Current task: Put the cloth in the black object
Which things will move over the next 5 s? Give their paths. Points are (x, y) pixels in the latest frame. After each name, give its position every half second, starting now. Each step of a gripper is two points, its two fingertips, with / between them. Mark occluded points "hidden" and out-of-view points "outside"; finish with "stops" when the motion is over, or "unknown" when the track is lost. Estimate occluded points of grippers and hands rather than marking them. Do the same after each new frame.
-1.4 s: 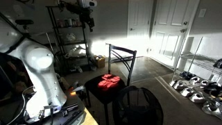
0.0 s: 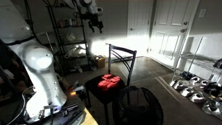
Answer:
gripper: (101, 33)/(95, 33) (104, 38)/(97, 37) (104, 38)/(97, 37) (104, 38)/(97, 37) (104, 38)/(97, 37) (104, 38)/(97, 37) (104, 38)/(97, 37) (103, 43)/(97, 41) (108, 48)/(103, 47) (112, 56)/(106, 54) (112, 57)/(107, 56)

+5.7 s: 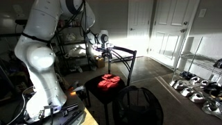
red cloth: (109, 82) (109, 82) (109, 82) (109, 82) (109, 82) (109, 82) (109, 82) (109, 82) (110, 81) (111, 78) (114, 77)
gripper: (110, 62)/(105, 61) (110, 73)/(104, 71) (113, 76)/(107, 74) (115, 77)/(109, 75) (115, 77)/(109, 75) (112, 80)/(106, 78) (110, 85)/(104, 83) (109, 84)/(106, 83) (112, 78)/(111, 78) (113, 76)/(112, 75) (114, 73)/(113, 73)

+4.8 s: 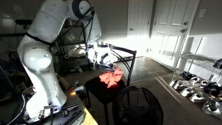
red cloth: (112, 77) (117, 76) (120, 76) (121, 76) (120, 77) (125, 74) (133, 74) (138, 76) (138, 76) (138, 84) (137, 100)
gripper: (113, 74)/(112, 74) (118, 69)/(118, 69) (121, 70)/(120, 69) (119, 70)/(119, 70) (118, 71)/(118, 71) (122, 67)/(122, 67) (132, 62)/(132, 62) (136, 66)/(136, 65) (135, 63)/(134, 62) (137, 64)/(136, 64) (136, 65)/(134, 63)

